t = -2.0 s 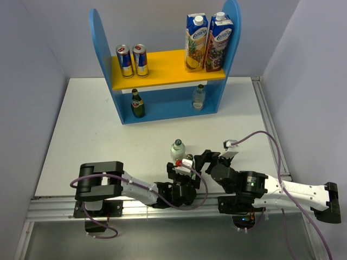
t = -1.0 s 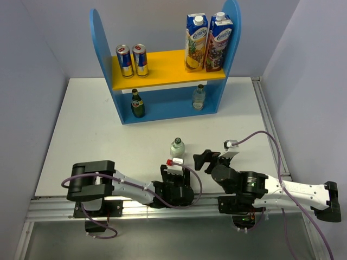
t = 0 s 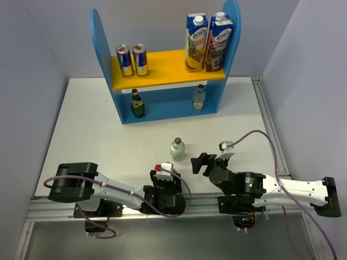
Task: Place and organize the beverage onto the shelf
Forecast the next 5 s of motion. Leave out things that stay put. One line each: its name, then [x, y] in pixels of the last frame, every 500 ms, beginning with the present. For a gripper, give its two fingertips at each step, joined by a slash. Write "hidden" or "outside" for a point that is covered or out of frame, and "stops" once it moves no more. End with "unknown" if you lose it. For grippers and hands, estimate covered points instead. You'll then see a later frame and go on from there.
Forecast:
green glass bottle: [137, 105] [137, 105] [137, 105] [137, 105] [137, 105] [137, 105] [137, 104] [133, 104] [131, 103] stops
robot's left gripper: [165, 173]/[180, 175] [157, 178]/[172, 179] [155, 179]/[170, 180] [155, 171]/[170, 173] [145, 145]/[160, 147] [142, 118]/[156, 119] [148, 112]/[161, 112] [144, 104]/[156, 103] [141, 103]/[153, 102] [138, 104]/[154, 102] [141, 111]/[158, 110]

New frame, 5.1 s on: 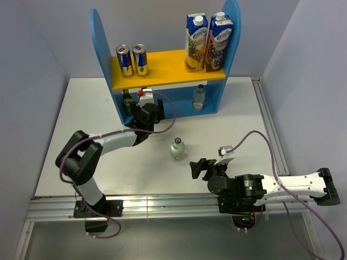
clear glass bottle: [178, 149] [178, 149] [178, 149] hidden hidden hidden hidden hidden [187, 98] stops
robot's left gripper: [141, 110]/[159, 109] [139, 135]/[158, 134] [158, 157]/[175, 162] [174, 148]/[188, 152] [175, 137]/[188, 140] [177, 108]/[189, 110] [179, 102]/[190, 103] [179, 99]/[195, 100] [171, 104]/[188, 105] [166, 129]/[185, 132] [132, 114]/[156, 113]
robot's right gripper: [191, 162]/[208, 160] [191, 163]/[208, 160] [192, 162]/[209, 160] [194, 162]/[212, 161] [196, 161]/[213, 160] [195, 162]/[213, 161] [194, 161]/[212, 160] [194, 161]/[211, 160] [194, 161]/[211, 160] [194, 162]/[212, 161] [224, 114]/[239, 116]

